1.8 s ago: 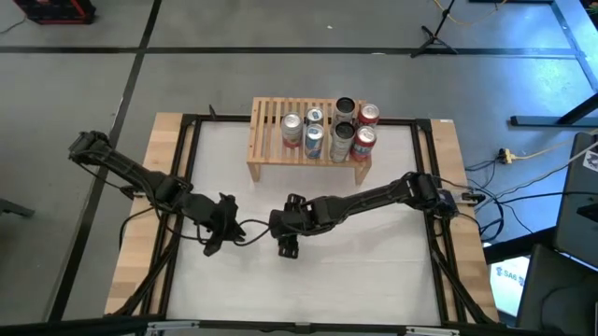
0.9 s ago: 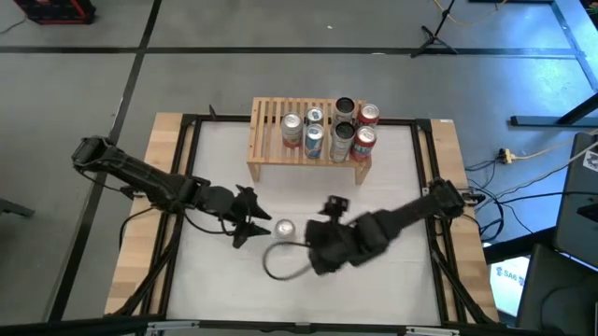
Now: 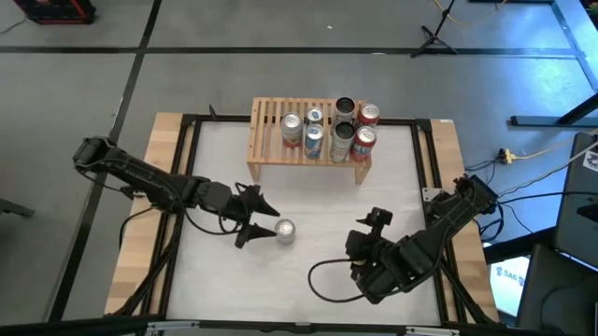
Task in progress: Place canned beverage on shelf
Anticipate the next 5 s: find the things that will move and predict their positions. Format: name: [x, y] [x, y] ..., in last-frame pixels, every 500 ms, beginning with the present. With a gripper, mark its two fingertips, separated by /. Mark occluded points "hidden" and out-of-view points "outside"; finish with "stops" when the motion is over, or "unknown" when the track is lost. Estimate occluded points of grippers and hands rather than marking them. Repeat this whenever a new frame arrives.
silver can with red-marked label: [285, 231] [285, 231] [285, 231] hidden hidden hidden hidden hidden [273, 146] [285, 144] [291, 141]
robot's left gripper: [280, 216]/[277, 234] [286, 211]/[282, 231] [288, 216]/[289, 240] [286, 214]/[287, 239] [289, 220]/[290, 244] [289, 222]/[291, 238] [294, 199]/[298, 216] [288, 164]/[296, 179] [286, 138]/[295, 152] [291, 134]/[298, 148] [290, 131]/[297, 145]
robot's right gripper: [348, 247]/[357, 221] [349, 247]/[361, 222] [358, 235]/[370, 210] [366, 240]/[378, 217] [365, 240]/[377, 216] [366, 239]/[377, 215] [375, 221]/[387, 197] [377, 216]/[389, 191] stops

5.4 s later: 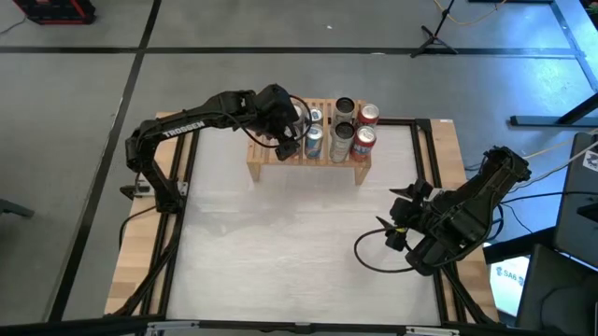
robot's left gripper: [290, 128]/[297, 144] [290, 126]/[299, 145] [293, 117]/[301, 138] [288, 99]/[296, 123] [252, 119]/[260, 144] [235, 151]/[240, 173] [228, 160]/[230, 182] [229, 160]/[230, 183] [246, 178]/[242, 203] [245, 176]/[243, 200] [240, 180]/[237, 203]
robot's right gripper: [377, 216]/[390, 191] [377, 216]/[390, 192] [377, 216]/[390, 192] [377, 222]/[389, 197] [370, 224]/[381, 198] [354, 206]/[357, 192] [362, 175]/[362, 173] [372, 176]/[372, 175] [384, 186]/[384, 186] [379, 191]/[378, 190] [375, 189]/[375, 189]

